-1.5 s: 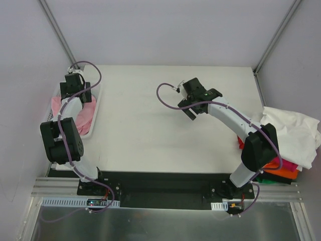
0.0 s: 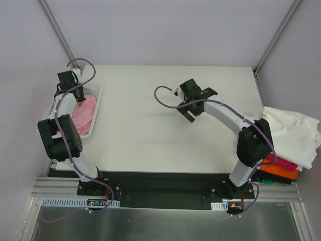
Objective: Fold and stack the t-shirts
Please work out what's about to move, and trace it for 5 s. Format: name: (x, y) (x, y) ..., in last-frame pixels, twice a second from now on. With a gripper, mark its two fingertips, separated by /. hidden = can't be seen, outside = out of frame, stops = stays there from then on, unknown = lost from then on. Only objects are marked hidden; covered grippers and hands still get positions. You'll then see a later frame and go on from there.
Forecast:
pink t-shirt: (75, 114) (86, 87) (99, 71) (113, 72) (127, 94) (132, 115) (132, 115) (135, 107) (141, 106) (144, 101) (143, 106)
robot's left gripper: (80, 98)/(80, 98) (75, 46)/(75, 46) (93, 27)/(93, 27) (91, 5)/(91, 5) (111, 24)/(111, 24) (123, 83)/(123, 83) (120, 67)/(120, 67) (147, 62)/(147, 62) (143, 55)/(143, 55) (155, 53)/(155, 53) (149, 63)/(149, 63)
robot's right gripper: (193, 118)/(205, 105) (191, 117)/(203, 105) (191, 118)/(202, 105) (196, 114)/(208, 102) (200, 106)/(214, 97) (200, 108)/(214, 98) (200, 109)/(214, 99) (199, 109)/(212, 100) (199, 109)/(213, 99) (199, 109)/(213, 99) (182, 118)/(191, 104)

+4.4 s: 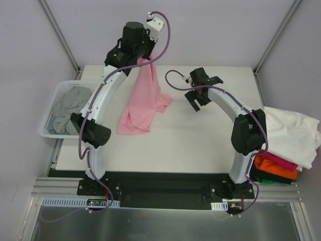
pink t-shirt: (144, 99) (144, 105) (143, 106) (143, 106) (143, 107) (143, 108) (143, 108) (143, 109) (143, 111) (147, 113) (160, 113)
robot's left gripper: (151, 47)/(151, 48) (151, 62)/(151, 62) (136, 68)/(137, 68) (139, 71)/(139, 71) (141, 78)/(141, 78) (140, 82)/(141, 83) (141, 85)/(141, 85) (141, 87)/(141, 87) (141, 90)/(141, 90) (140, 90)/(140, 90) (132, 87)/(132, 87)
robot's right gripper: (199, 109)/(213, 99) (186, 117)/(197, 104) (171, 121)/(175, 106) (150, 120)/(156, 105) (127, 119)/(137, 107) (125, 129)/(134, 119) (129, 128)/(137, 117) (132, 126)/(138, 117) (134, 126)/(137, 122) (139, 126)/(139, 126) (169, 120)/(169, 120)

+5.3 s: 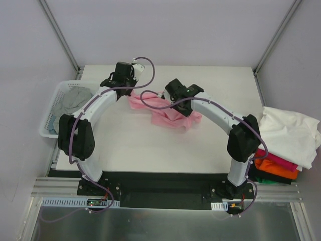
pink t-shirt: (167, 110) (171, 108) (171, 109) (171, 110) (170, 110) (169, 110) (169, 110) (169, 111) (170, 111) (173, 105) (176, 99)
robot's left gripper: (127, 89)/(128, 89) (123, 85)/(123, 85) (128, 89)/(129, 89) (130, 90)/(131, 90) (133, 90)/(133, 90) (133, 91)/(133, 91) (133, 91)/(133, 91) (133, 93)/(133, 93) (131, 92)/(131, 92) (131, 87)/(131, 87) (128, 69)/(128, 69)
robot's right gripper: (189, 112)/(189, 112) (206, 110)/(207, 110) (214, 111)/(216, 109) (215, 114)/(225, 105) (191, 121)/(198, 112) (185, 119)/(191, 111) (183, 120)/(187, 114) (186, 119)/(186, 119) (191, 109)/(191, 108) (203, 90)/(203, 90) (211, 77)/(211, 77)

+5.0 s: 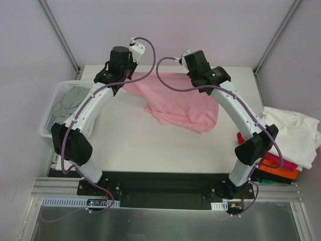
pink t-shirt: (177, 98) (171, 88) (165, 76) (164, 78) (163, 81) (164, 96) (169, 114) (164, 122) (159, 129) (159, 133) (159, 136)
robot's left gripper: (127, 67)/(128, 67) (121, 39)/(122, 39) (119, 39)/(119, 39) (115, 28)/(115, 28) (108, 39)/(108, 39) (106, 59)/(106, 59) (108, 81)/(109, 82) (102, 90)/(103, 91) (100, 99)/(100, 99) (101, 107)/(101, 107) (111, 103)/(111, 104)
robot's right gripper: (211, 76)/(211, 75) (216, 61)/(217, 60) (217, 55)/(217, 55) (220, 48)/(220, 48) (224, 51)/(224, 51) (224, 75)/(224, 75) (223, 97)/(223, 97) (221, 105)/(222, 105) (225, 112)/(225, 112) (224, 116)/(224, 116) (219, 116)/(219, 116)

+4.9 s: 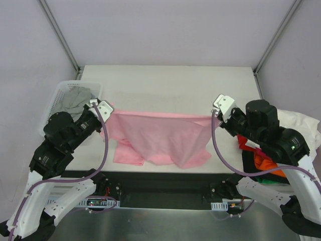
pink t-shirt: (159, 137) (160, 129) (162, 118) (157, 117) (150, 123) (150, 123) (150, 123) (150, 123) (153, 121) (163, 114) (164, 113)
robot's left gripper: (109, 105)/(109, 105) (113, 93)/(113, 93) (116, 78)/(117, 78) (100, 54)/(117, 62) (105, 70)/(122, 78) (102, 84)/(119, 93) (104, 88)/(120, 97) (105, 92)/(121, 101) (105, 93)/(121, 102) (106, 95)/(122, 104) (117, 103)/(131, 114)
robot's right gripper: (220, 118)/(220, 118) (218, 109)/(218, 108) (216, 93)/(216, 93) (214, 77)/(229, 64) (199, 92)/(212, 80) (179, 109)/(188, 96) (173, 102)/(182, 89) (173, 101)/(179, 88) (181, 98)/(186, 84) (200, 95)/(207, 82) (199, 98)/(208, 85)

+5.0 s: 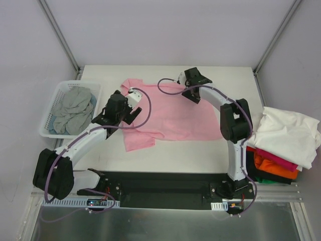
pink t-shirt: (164, 113) (164, 113) (164, 113) (162, 114) (159, 117) (157, 118) stops
robot's left gripper: (116, 102)/(131, 113) (120, 120)/(132, 134) (122, 130)/(132, 143) (122, 131)/(131, 145) (113, 138)/(121, 154) (109, 141)/(115, 158) (118, 114)/(128, 130) (122, 110)/(132, 125) (123, 110)/(133, 124) (123, 114)/(131, 128) (118, 124)/(125, 139)
robot's right gripper: (200, 98)/(208, 85) (206, 111)/(216, 97) (205, 115)/(216, 102) (203, 119)/(212, 106) (204, 114)/(213, 100) (205, 114)/(214, 101) (201, 98)/(211, 86) (196, 94)/(202, 87) (194, 96)/(201, 89) (195, 99)/(200, 93) (196, 97)/(199, 94)

